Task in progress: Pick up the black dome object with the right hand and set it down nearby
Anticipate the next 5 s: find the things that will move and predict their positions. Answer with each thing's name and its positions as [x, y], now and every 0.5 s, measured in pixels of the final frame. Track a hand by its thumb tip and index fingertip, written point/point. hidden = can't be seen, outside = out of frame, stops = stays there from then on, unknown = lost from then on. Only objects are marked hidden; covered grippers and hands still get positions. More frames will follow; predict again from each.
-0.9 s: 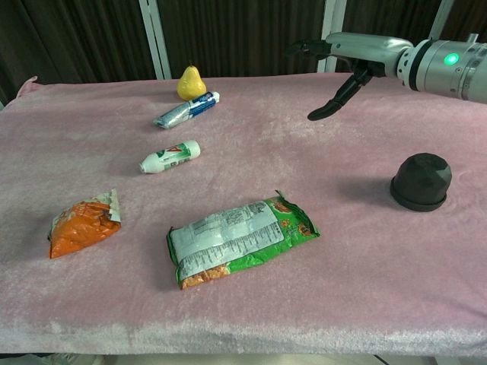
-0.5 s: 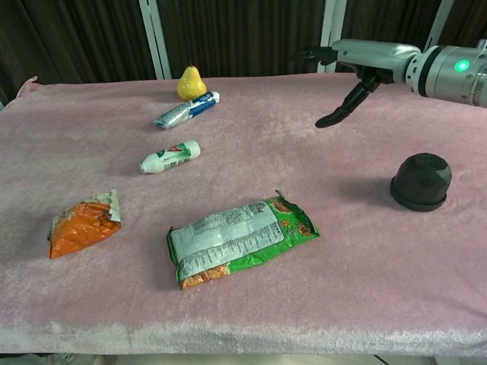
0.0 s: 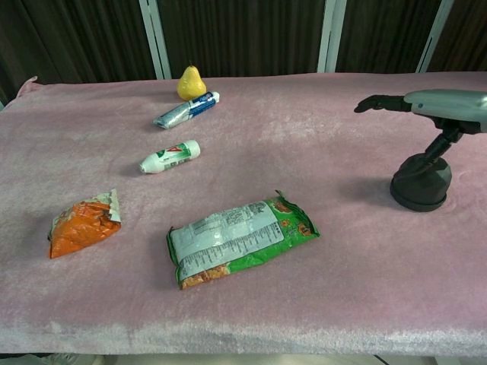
black dome cover: [422, 179] [422, 179] [422, 179] [423, 165] [430, 91] [433, 121] [436, 87] [425, 115] [416, 168] [420, 176] [421, 177]
black round base tray: [418, 192] [418, 192] [418, 192] [419, 179] [422, 107] [426, 134] [428, 102] [418, 130] [411, 180] [416, 189] [417, 191]
right robot hand: [395, 176]/[355, 111] [413, 208]/[366, 148] [411, 211]/[374, 162] [404, 195]/[391, 160] [398, 122]/[395, 85] [408, 152]/[401, 115] [405, 119]/[398, 79] [397, 147]/[390, 109] [396, 197]/[382, 159] [403, 202]/[373, 146] [419, 193]/[376, 127]

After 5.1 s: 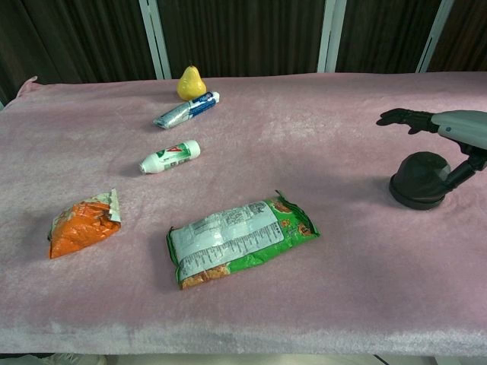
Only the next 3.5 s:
black dome cover: [421, 177] [421, 177] [421, 175] [437, 169] [473, 163] [485, 173] [485, 185] [485, 185]
right robot hand: [422, 190]/[377, 123] [421, 187]/[396, 138] [422, 186]/[407, 150] [421, 179]/[412, 145] outside outside outside outside

